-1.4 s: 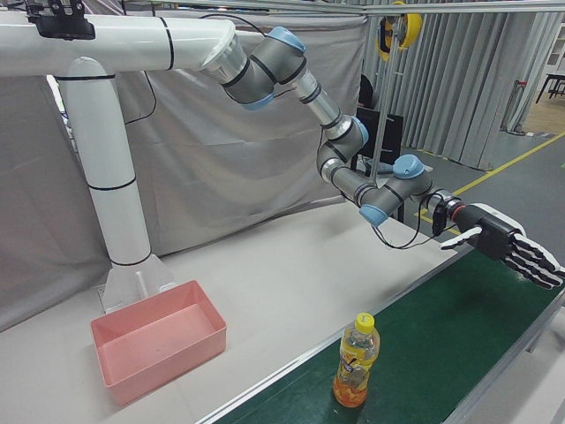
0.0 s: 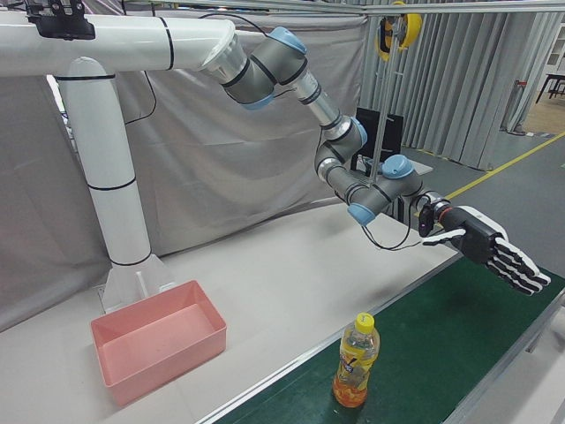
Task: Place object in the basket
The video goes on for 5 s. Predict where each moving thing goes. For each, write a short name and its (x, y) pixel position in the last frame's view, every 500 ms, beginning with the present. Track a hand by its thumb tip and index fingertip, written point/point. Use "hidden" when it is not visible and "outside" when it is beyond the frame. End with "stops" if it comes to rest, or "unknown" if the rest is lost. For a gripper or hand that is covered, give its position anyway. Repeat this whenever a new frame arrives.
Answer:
orange drink bottle with yellow cap: (357, 362) (357, 362) (357, 362) (357, 362) (357, 362) (358, 359) (359, 354) (355, 349) (321, 338) (241, 317) (161, 296)
five-fingered robot hand: (424, 242)/(549, 281) (403, 264)/(525, 309) (382, 286)/(501, 337) (361, 305)/(478, 364) (339, 319)/(459, 389) (336, 330)/(424, 383) (339, 340)/(382, 366) (335, 345)/(345, 351) (300, 332)/(307, 339) (227, 303)/(222, 321) (153, 273)/(138, 302)

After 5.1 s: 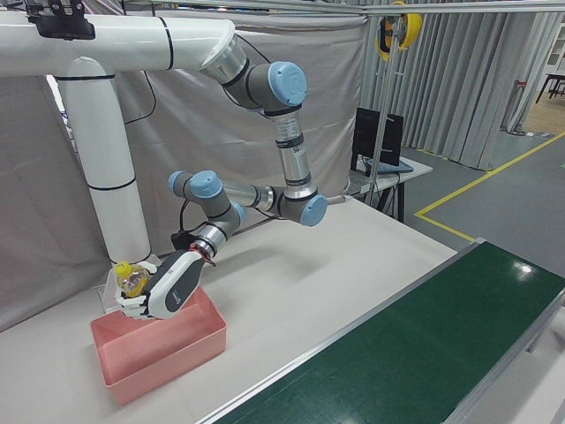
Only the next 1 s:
orange drink bottle with yellow cap: (141, 291) (150, 302) (159, 313)
five-fingered robot hand: (135, 266)/(117, 298) (141, 278)/(124, 317) (147, 291)/(131, 336)

